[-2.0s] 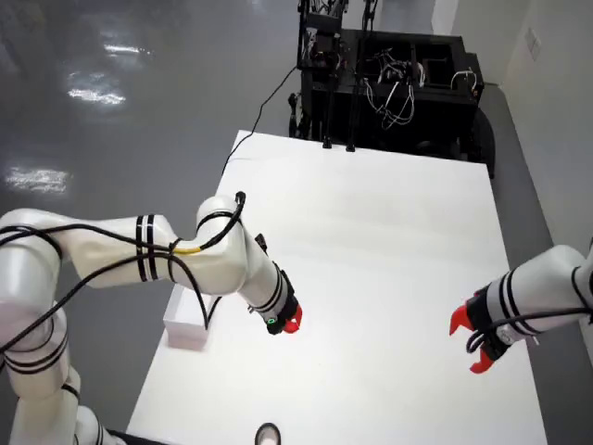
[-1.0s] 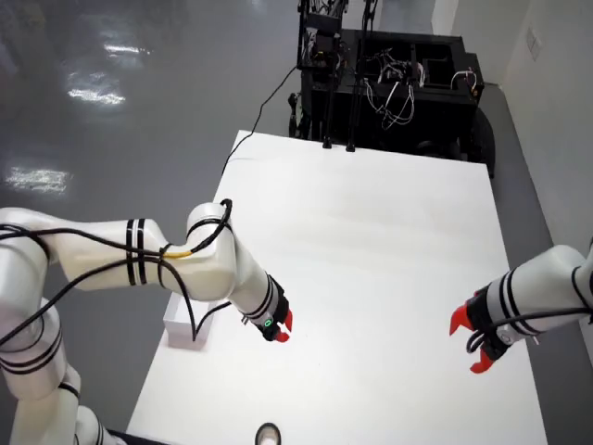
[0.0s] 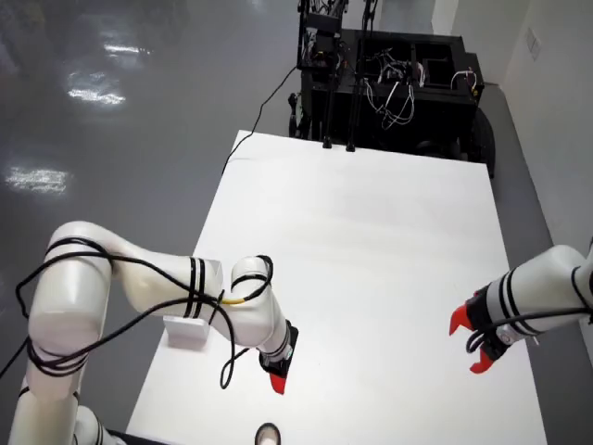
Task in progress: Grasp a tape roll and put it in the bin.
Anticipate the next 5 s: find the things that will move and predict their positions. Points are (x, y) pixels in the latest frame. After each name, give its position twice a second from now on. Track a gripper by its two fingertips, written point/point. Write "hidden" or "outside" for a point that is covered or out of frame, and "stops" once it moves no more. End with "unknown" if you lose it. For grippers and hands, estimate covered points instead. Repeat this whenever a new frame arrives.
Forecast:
black tape roll: (268, 438) (268, 438) (268, 438) (268, 438) (268, 438) (268, 438) (268, 438) (268, 438) (271, 432) (270, 424) (262, 375)
gripper: (293, 348)/(281, 390) (291, 377)/(278, 417) (290, 386)/(277, 425) (288, 386)/(276, 425) (282, 391)/(270, 430) (279, 405)/outside (280, 407)/outside (283, 401)/(273, 438) (279, 420)/(278, 423) (278, 419)/(278, 420) (270, 364)/(270, 365)

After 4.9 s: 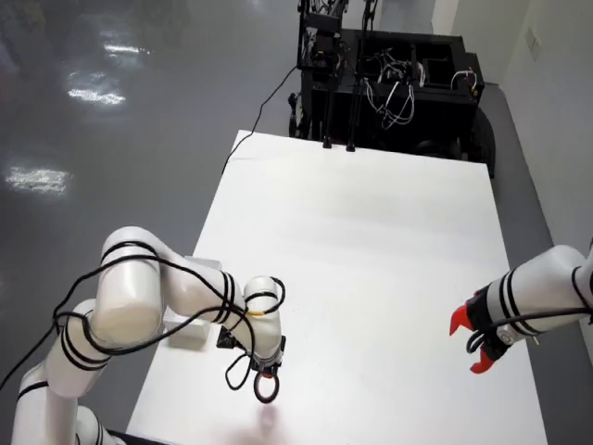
black tape roll: (266, 387) (246, 331) (218, 280) (194, 263) (199, 281) (212, 281) (212, 281) (212, 281) hidden hidden hidden
gripper: (273, 377)/(273, 378) (252, 317)/(252, 318) (221, 268)/(221, 269) (192, 245)/(192, 246) (184, 230)/(185, 257) (193, 245)/(193, 249) (227, 272)/(227, 272) (264, 309)/(264, 310) (281, 338)/(281, 338) stops

